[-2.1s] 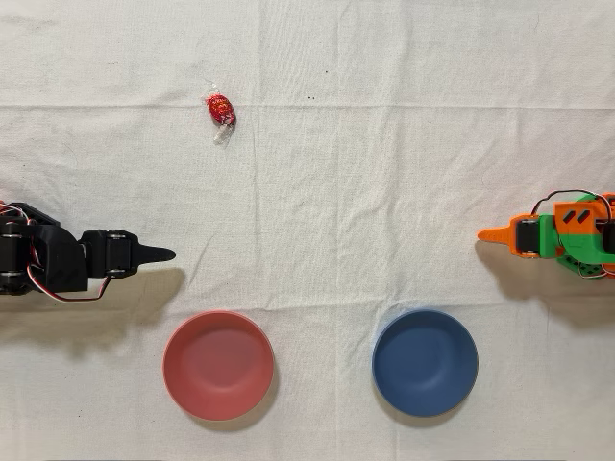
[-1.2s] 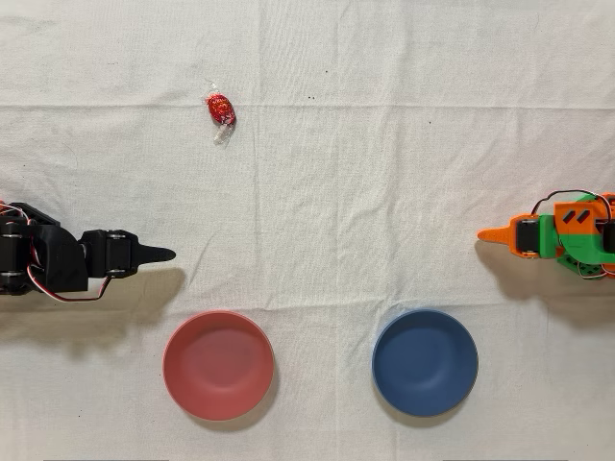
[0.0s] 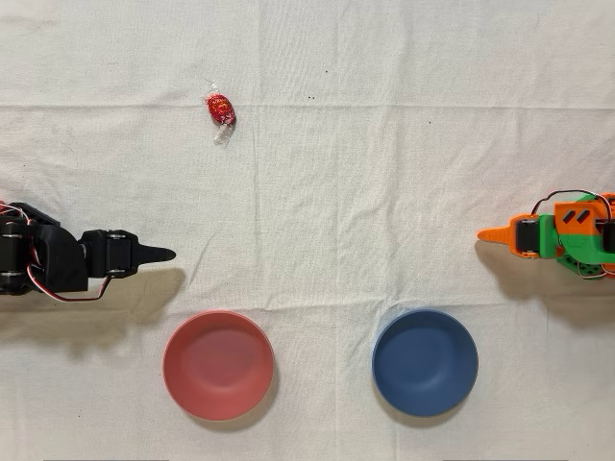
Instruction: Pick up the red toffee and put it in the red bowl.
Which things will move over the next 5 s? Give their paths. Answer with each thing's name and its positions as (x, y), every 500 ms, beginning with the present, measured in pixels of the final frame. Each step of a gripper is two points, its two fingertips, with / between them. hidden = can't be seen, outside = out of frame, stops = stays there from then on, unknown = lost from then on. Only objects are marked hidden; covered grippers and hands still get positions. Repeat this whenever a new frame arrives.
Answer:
gripper: (173, 253)/(173, 253) (172, 253)/(172, 253) (175, 256)/(175, 256) (172, 237)/(173, 236) (175, 194)/(184, 185) (185, 156)/(205, 133) (182, 129)/(202, 100) (199, 120)/(218, 90) (206, 124)/(226, 94) (209, 127)/(230, 98) (215, 115)/(235, 85)

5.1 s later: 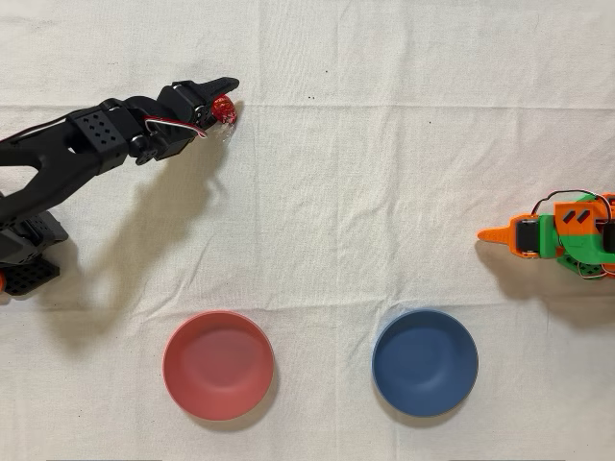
red wrapped toffee: (222, 109) (223, 108) (223, 108) (223, 108) (223, 108) (216, 122) (216, 155) (218, 192) (217, 243) (214, 304) (211, 365)
gripper: (216, 114)/(236, 85) (218, 112)/(235, 86) (219, 114)/(226, 101) (215, 117)/(221, 107) (215, 117)/(220, 108) (211, 125)/(216, 116) (212, 142)/(217, 134) (215, 183)/(220, 177) (228, 238)/(234, 233) (228, 303)/(234, 301) (214, 361)/(220, 362)

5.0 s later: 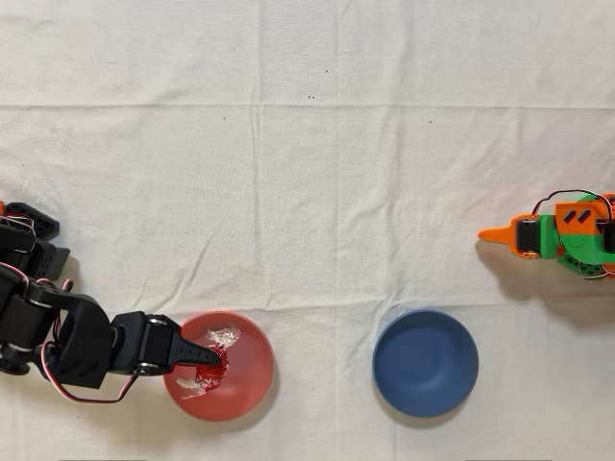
red wrapped toffee: (211, 365) (222, 366) (233, 368) (243, 369) stops
gripper: (214, 361)/(220, 362) (215, 369)/(221, 370) (219, 380)/(226, 381) (216, 386)/(234, 391) (216, 388)/(250, 398) (217, 378)/(248, 387) (198, 290)/(211, 288) (182, 250)/(183, 250) (174, 247)/(174, 247) (179, 243)/(180, 243) (173, 243)/(173, 243)

